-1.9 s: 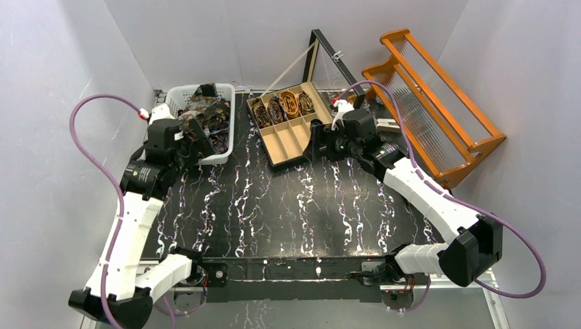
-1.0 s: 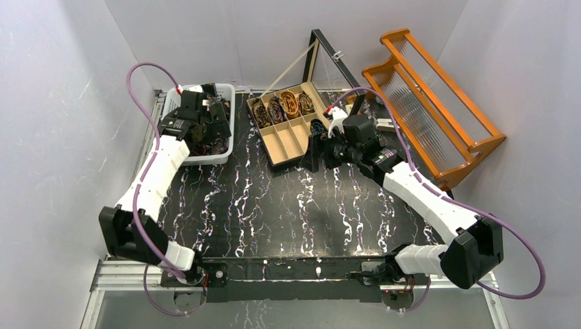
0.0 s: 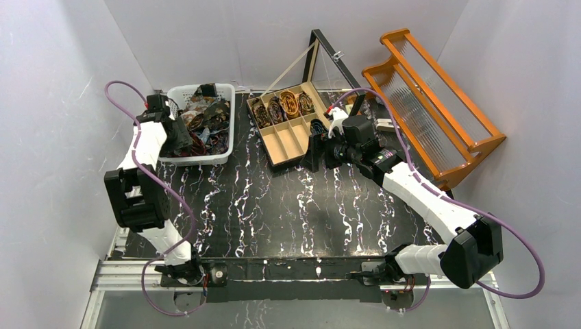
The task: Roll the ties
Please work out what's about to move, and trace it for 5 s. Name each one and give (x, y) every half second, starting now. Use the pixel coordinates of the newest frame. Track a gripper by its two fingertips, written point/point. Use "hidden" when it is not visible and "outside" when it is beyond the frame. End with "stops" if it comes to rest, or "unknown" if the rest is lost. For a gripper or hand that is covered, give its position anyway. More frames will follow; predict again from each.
dark red patterned tie: (189, 147) (191, 145) (198, 144) (218, 154) (248, 180) (279, 206) (288, 214) (286, 213) (287, 214) (292, 218) (317, 210)
robot's left gripper: (174, 155)/(188, 149) (184, 147)/(184, 147) (197, 142)/(197, 142) (228, 151)/(229, 151) (282, 190)/(282, 190) (285, 206)/(305, 211) (238, 222)/(261, 214) (219, 224)/(241, 211) (216, 225)/(238, 211) (216, 223)/(240, 211) (228, 224)/(253, 215)
robot's right gripper: (301, 163)/(322, 156) (302, 162)/(323, 156) (298, 165)/(319, 161) (294, 165)/(313, 162) (298, 164)/(319, 162) (303, 167)/(324, 165) (282, 205)/(300, 199) (260, 199)/(276, 182) (259, 192)/(270, 175) (267, 176)/(267, 176) (328, 171)/(337, 172)

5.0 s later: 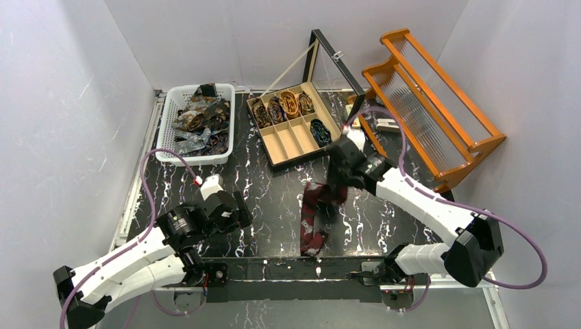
dark red patterned tie: (319, 209) (328, 208) (330, 207) (325, 207) (302, 203) (304, 202) (311, 203) (313, 204) (316, 201) (326, 197) (327, 197)
robot's left gripper: (229, 226)/(253, 216) (256, 231)/(280, 227) (259, 232)/(282, 229) (241, 225)/(266, 220) (204, 223)/(227, 207) (219, 224)/(243, 211) (226, 219)/(244, 201) (228, 217)/(244, 197) (227, 219)/(243, 199) (229, 225)/(244, 204) (229, 223)/(238, 213)
robot's right gripper: (329, 177)/(343, 179) (326, 197)/(348, 200) (314, 235)/(332, 245) (301, 208)/(302, 209) (224, 200)/(240, 197) (288, 187)/(310, 182) (287, 219)/(292, 193) (279, 223)/(275, 200) (275, 212)/(275, 212) (273, 214)/(273, 214) (269, 212)/(269, 212)

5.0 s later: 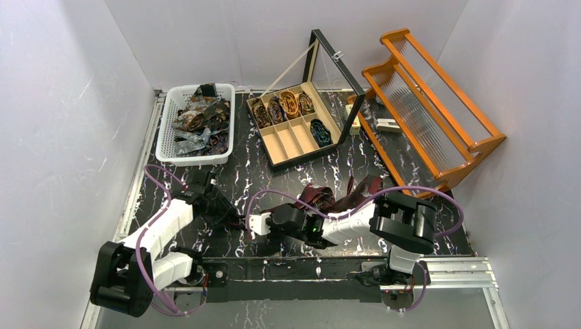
dark red patterned tie: (327, 197) (317, 198) (283, 202) (283, 203) (281, 203) (282, 207) (286, 212) stops
robot's left gripper: (229, 222)/(236, 214) (222, 205)/(222, 205) (199, 178)/(199, 178) (201, 184)/(201, 184) (201, 186)/(201, 186) (186, 177)/(186, 177) (191, 209)/(191, 209) (183, 209)/(183, 209) (185, 215)/(199, 205) (179, 207)/(199, 191) (195, 201)/(213, 183)
robot's right gripper: (269, 213)/(269, 212) (262, 215)/(270, 192) (308, 189)/(333, 190) (302, 190)/(324, 199) (316, 200)/(326, 204) (328, 165)/(329, 165) (336, 183)/(337, 183) (333, 167)/(334, 167) (343, 181)/(353, 187) (357, 188)/(372, 206) (352, 188)/(371, 202)

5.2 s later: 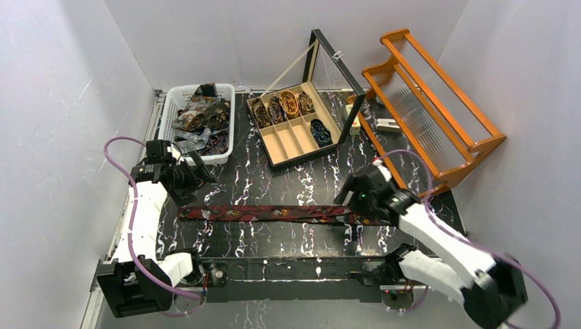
dark red patterned tie: (283, 214) (280, 206) (276, 197) (274, 193) (274, 193) (274, 192) (274, 192) (274, 192) (270, 193) (265, 194) (265, 193)
robot's left gripper: (200, 198)/(218, 181) (217, 205)/(236, 189) (224, 210)/(244, 196) (229, 212)/(248, 199) stops
robot's right gripper: (336, 201)/(356, 212) (318, 206)/(339, 211) (309, 188)/(331, 187) (332, 172)/(346, 176) (332, 169)/(342, 172) (339, 169)/(339, 169) (344, 164)/(344, 164) (351, 172)/(351, 172) (343, 172)/(354, 174) (301, 184)/(311, 185) (310, 181)/(320, 182)

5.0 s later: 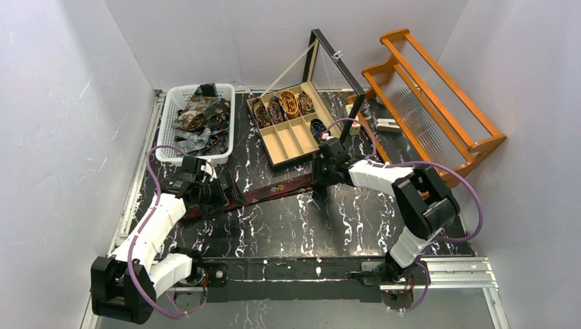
dark red patterned tie: (265, 193) (289, 189) (300, 187) (301, 187) (300, 187) (300, 188) (300, 188) (303, 192) (312, 203) (313, 207) (313, 208)
robot's left gripper: (228, 215)/(248, 203) (228, 214)/(248, 201) (211, 209)/(233, 194) (197, 209)/(219, 193) (201, 210)/(223, 194) (202, 211)/(223, 195) (203, 211)/(225, 195) (206, 214)/(227, 197) (217, 220)/(236, 203) (221, 225)/(238, 209) (227, 238)/(241, 225)
robot's right gripper: (311, 181)/(321, 182) (346, 178)/(357, 180) (306, 175)/(319, 171) (255, 203)/(260, 180) (259, 211)/(258, 189) (262, 208)/(259, 188) (263, 206)/(261, 186) (269, 206)/(268, 195) (280, 220)/(278, 207) (278, 221)/(280, 204) (275, 196)/(292, 190)

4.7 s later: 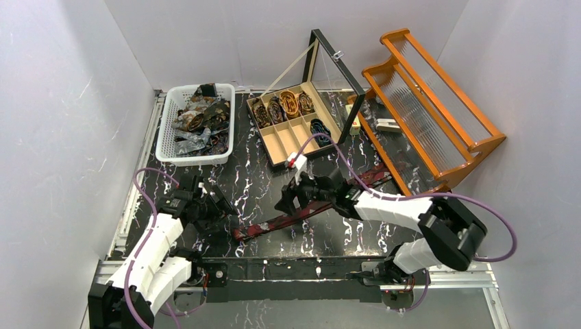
robot's left gripper: (223, 229)/(239, 213) (231, 241)/(243, 231) (236, 239)/(242, 233) (239, 236)/(240, 235) (225, 239)/(233, 232) (218, 235)/(224, 229) stops
robot's right gripper: (275, 206)/(286, 191) (276, 211)/(287, 209) (263, 221)/(274, 218) (257, 227)/(267, 223) (242, 236)/(247, 233) (235, 245)/(238, 243) (234, 239)/(238, 236) (233, 237)/(237, 236) (228, 234)/(233, 231) (231, 229)/(236, 227) (229, 222)/(239, 218)

